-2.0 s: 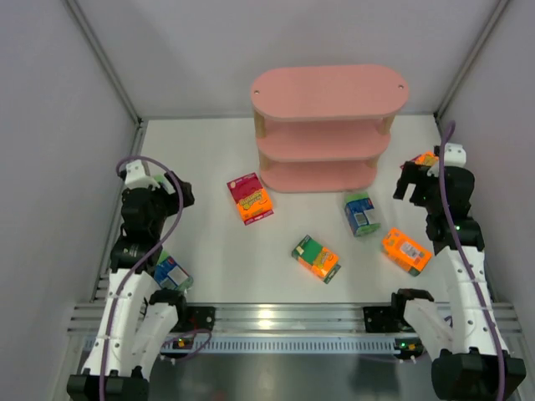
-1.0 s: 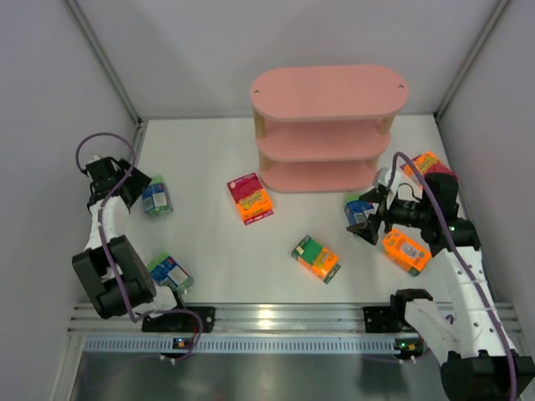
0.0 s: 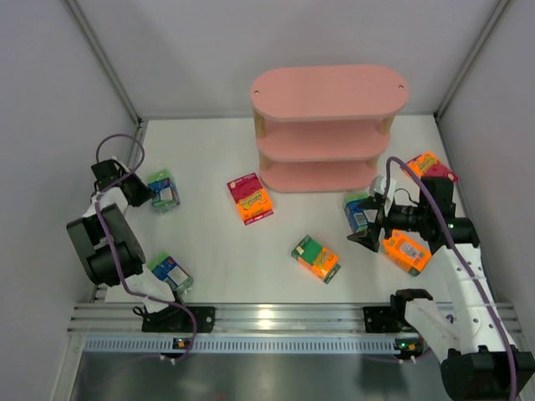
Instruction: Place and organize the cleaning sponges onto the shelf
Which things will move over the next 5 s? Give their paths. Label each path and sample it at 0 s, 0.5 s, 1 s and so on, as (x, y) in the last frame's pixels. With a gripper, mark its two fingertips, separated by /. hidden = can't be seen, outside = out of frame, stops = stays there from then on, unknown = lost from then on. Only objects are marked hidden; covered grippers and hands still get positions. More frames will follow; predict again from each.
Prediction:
blue and green sponge pack: (163, 191) (180, 196) (202, 203) (215, 209) (215, 216) (214, 219) (215, 220) (220, 215) (247, 203) (282, 186) (292, 181)
robot's left gripper: (155, 194)/(155, 193) (171, 194)/(171, 194) (193, 199)/(193, 199) (207, 207)/(207, 207) (211, 210)/(211, 210) (213, 214)/(213, 214) (213, 215)/(214, 213) (201, 197)/(209, 185) (172, 179)/(189, 167) (176, 195)/(193, 183) (178, 199)/(196, 188)
robot's right gripper: (347, 236)/(357, 206) (346, 238)/(354, 208) (331, 242)/(331, 210) (251, 244)/(244, 210) (233, 247)/(224, 218) (226, 223)/(224, 216) (225, 228)/(225, 227) (232, 212)/(232, 211) (263, 198)/(263, 197) (295, 184)/(295, 183) (301, 177)/(301, 176)

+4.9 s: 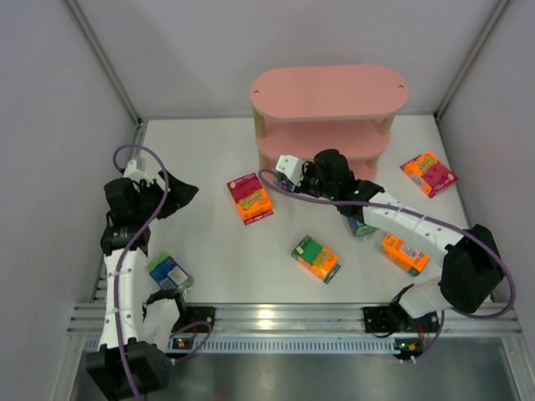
robot's left gripper: (178, 199)/(196, 188) (180, 201)/(198, 190) (181, 202)/(199, 191) (182, 203)/(200, 192) (183, 203)/(200, 192) (183, 204)/(200, 193) (183, 204)/(201, 193) (194, 204)/(210, 196) (211, 209)/(227, 203) stops
robot's right gripper: (300, 177)/(301, 176) (296, 183)/(296, 182) (292, 190)/(292, 190) (290, 186)/(290, 185) (291, 186)/(291, 182) (290, 188)/(293, 174) (292, 194)/(296, 172) (303, 210)/(307, 181) (368, 243)/(370, 215) (368, 233)/(369, 208) (366, 228)/(365, 217)

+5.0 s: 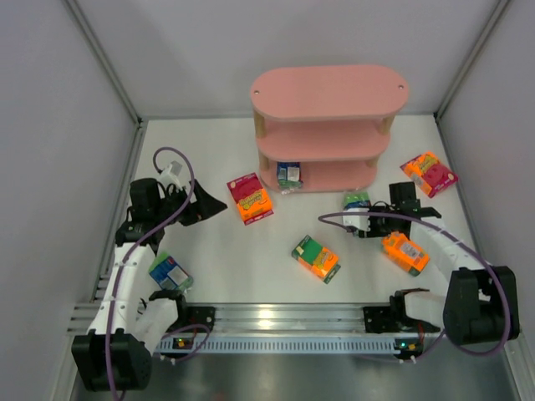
blue and green sponge pack: (359, 213) (359, 218) (356, 221) (354, 216) (346, 209) (337, 193) (331, 182) (323, 177) (316, 174) stops
robot's right gripper: (366, 228)/(365, 217) (367, 233)/(367, 223) (366, 233)/(366, 225) (364, 227)/(364, 220) (355, 218)/(355, 212) (344, 204)/(345, 198) (335, 193)/(336, 188) (324, 187)/(325, 183) (316, 180)/(316, 176) stops

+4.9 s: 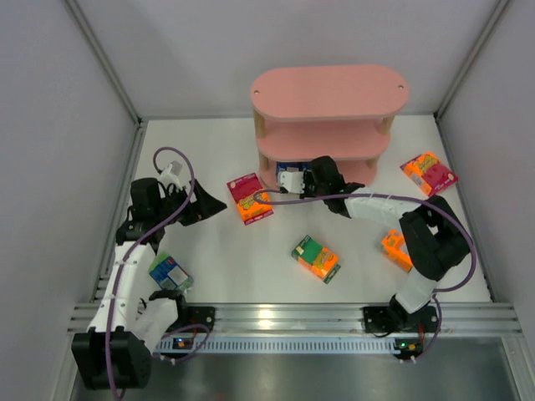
blue and green sponge pack: (171, 274) (171, 274) (171, 274) (171, 274) (171, 274) (170, 274) (170, 274) (202, 252) (233, 236) (236, 237) (240, 238)
robot's left gripper: (209, 212)/(225, 205) (209, 212)/(225, 205) (208, 211)/(225, 205) (192, 219)/(211, 207) (158, 238)/(177, 214) (163, 276)/(182, 253) (171, 274)/(179, 266) (200, 256)/(202, 253) (231, 234)/(234, 232) (236, 239)/(238, 237) (237, 241)/(241, 238)
robot's right gripper: (313, 180)/(314, 176) (314, 187)/(317, 166) (317, 192)/(322, 163) (320, 202)/(330, 171) (313, 219)/(322, 187) (312, 224)/(321, 192) (313, 224)/(321, 191) (312, 239)/(313, 205) (269, 269)/(246, 241) (259, 277)/(233, 258) (248, 263)/(232, 250)

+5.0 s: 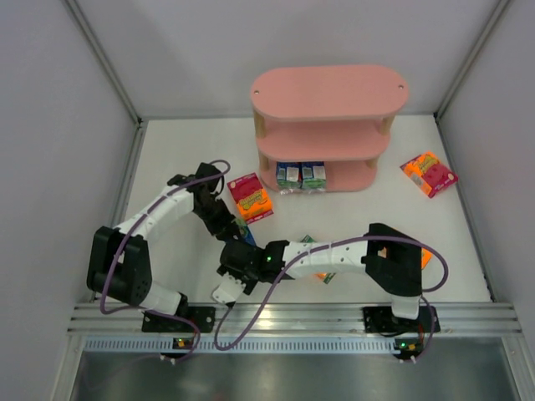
blue and green sponge pack: (241, 238) (243, 239) (256, 238) (286, 222) (335, 208) (354, 197) (351, 183) (347, 179) stops
robot's left gripper: (237, 242)/(242, 238) (230, 243)/(248, 230) (208, 215)/(233, 204) (192, 208)/(219, 197) (192, 209)/(220, 201) (193, 207)/(221, 201) (193, 210)/(221, 204) stops
robot's right gripper: (247, 262)/(233, 251) (244, 259)/(240, 255) (252, 265)/(249, 261) (280, 235)/(278, 230) (332, 214)/(331, 210) (353, 202)/(353, 198) (345, 188)/(345, 185) (340, 187)/(340, 183) (342, 191)/(345, 172) (346, 195)/(350, 170) (345, 202)/(360, 184)

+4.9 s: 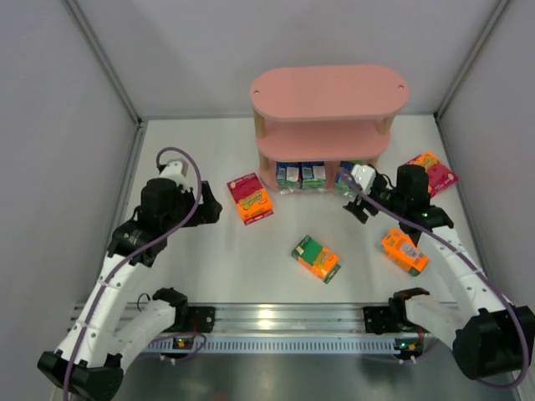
blue and green sponge pack: (349, 177) (349, 177) (349, 177) (349, 177) (346, 176) (343, 174) (340, 174) stops
robot's right gripper: (344, 205)/(356, 183) (352, 188)/(371, 184) (355, 180)/(371, 185) (356, 177)/(363, 182) (353, 180)/(356, 182) (351, 175)/(353, 176) (349, 174)/(351, 175) (347, 173)/(349, 174) (346, 172)/(348, 173) (345, 171)/(351, 175) (349, 166)/(357, 170)

